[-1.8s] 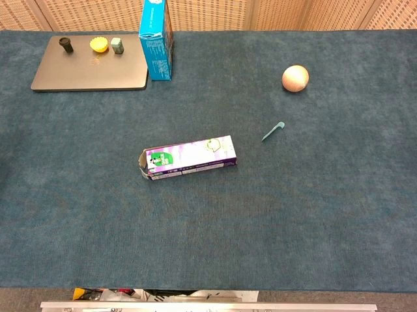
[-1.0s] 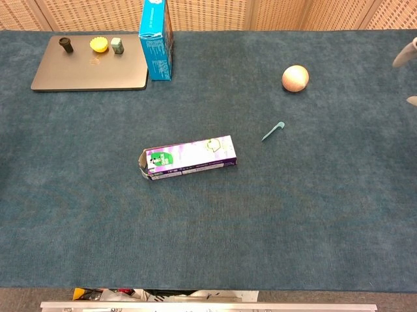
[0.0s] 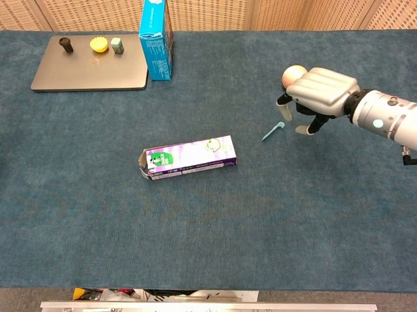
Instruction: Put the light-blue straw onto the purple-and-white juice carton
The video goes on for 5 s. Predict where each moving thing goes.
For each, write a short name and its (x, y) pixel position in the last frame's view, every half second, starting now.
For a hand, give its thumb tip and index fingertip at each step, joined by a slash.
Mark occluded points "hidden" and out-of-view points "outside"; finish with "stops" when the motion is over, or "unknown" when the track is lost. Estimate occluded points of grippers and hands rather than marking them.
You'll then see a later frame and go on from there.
light-blue flat straw: (274, 131) (274, 131) (274, 131) (272, 131) (267, 130) (247, 125) (209, 131) (196, 137) (194, 141) (198, 142) (202, 143)
five-fingered robot hand: (296, 129)/(289, 120) (281, 133)/(277, 125) (269, 135)/(268, 130) (269, 136)/(269, 131) (264, 133)/(265, 130) (241, 129)/(245, 125) (206, 133)/(209, 128) (190, 137)/(194, 132) (188, 140)/(193, 136) (193, 140)/(197, 136) (198, 141)/(201, 137)

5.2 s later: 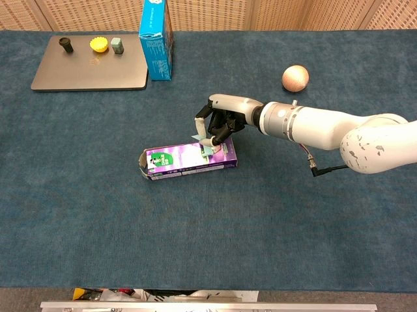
five-fingered robot hand: (200, 142)/(203, 138) (202, 145)/(208, 139) (203, 148)/(205, 135) (203, 143)/(205, 129) (218, 116)/(216, 114) (231, 111)/(228, 132) (232, 125)/(230, 149) (219, 128)/(218, 150) (216, 130)/(215, 152) (217, 133)/(217, 155) (213, 132)/(213, 153)

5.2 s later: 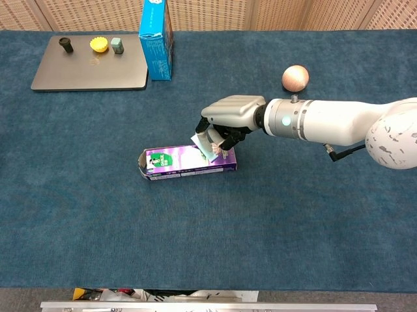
five-fingered robot hand: (209, 130)/(210, 151) (213, 138)/(215, 159) (214, 140)/(217, 162) (213, 141)/(217, 163) (214, 142)/(218, 164) (217, 142)/(220, 164) (217, 139)/(219, 161) (214, 140)/(218, 161) (215, 142)/(218, 163) (218, 140)/(220, 162) (241, 112)/(238, 135)

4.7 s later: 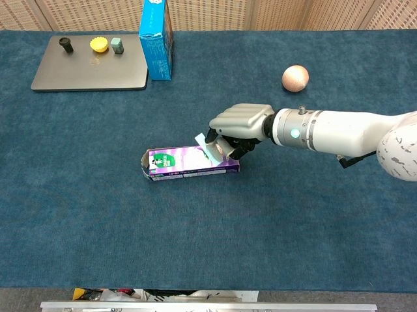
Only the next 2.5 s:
five-fingered robot hand: (219, 139)/(221, 161) (256, 94)/(250, 118) (358, 53)/(348, 62) outside outside outside

